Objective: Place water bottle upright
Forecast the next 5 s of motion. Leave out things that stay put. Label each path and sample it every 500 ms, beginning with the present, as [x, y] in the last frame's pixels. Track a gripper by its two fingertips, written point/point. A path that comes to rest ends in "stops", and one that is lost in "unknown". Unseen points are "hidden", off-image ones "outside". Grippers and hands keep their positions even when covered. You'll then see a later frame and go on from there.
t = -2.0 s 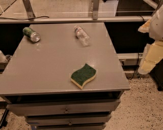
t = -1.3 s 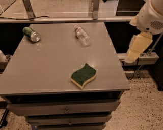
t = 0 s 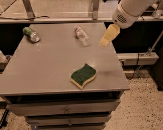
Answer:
robot gripper with yellow fingers: [101, 46]/[115, 18] [94, 37]/[114, 16] [84, 24]/[110, 13] [76, 19]/[104, 15] [68, 19]/[97, 16] [63, 22]/[90, 18] [63, 26]/[89, 22] [65, 30]/[90, 24] [66, 33]/[89, 26] [67, 35]/[88, 28] [72, 36]/[87, 30]

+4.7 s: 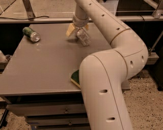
clear plastic water bottle: [83, 36] [84, 35] [86, 33] [89, 29] [92, 26] [93, 22] [91, 18] [87, 15] [83, 13] [82, 15] [82, 19]
robot gripper with yellow fingers: [67, 36]/[87, 29] [74, 36]/[86, 30] [78, 33]/[87, 29] [80, 29]/[89, 25] [83, 24]/[91, 20] [84, 19]/[92, 14] [82, 14]/[89, 10] [79, 11]/[85, 7] [75, 10]/[82, 5] [75, 12]/[82, 7] [76, 16]/[84, 11]

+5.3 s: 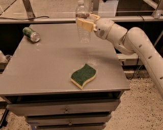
clear plastic water bottle: [83, 23] [85, 30] [89, 37] [93, 39] [94, 39] [94, 39] [94, 38] [92, 37] stops
robot gripper with yellow fingers: [77, 21]/[86, 15] [80, 29]/[88, 22] [84, 36]/[93, 29] [88, 38]/[97, 31] [89, 38]/[99, 31] [90, 38]/[99, 31] [90, 38]/[99, 31] [91, 38]/[98, 30] [91, 39]/[98, 31] stops

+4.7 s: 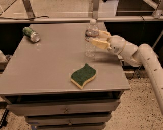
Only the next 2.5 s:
robot gripper with yellow fingers: [90, 39]/[97, 31] [90, 39]/[97, 31] [91, 42]/[98, 30] [92, 48]/[100, 28] [96, 51]/[105, 29] [112, 54]/[124, 31]

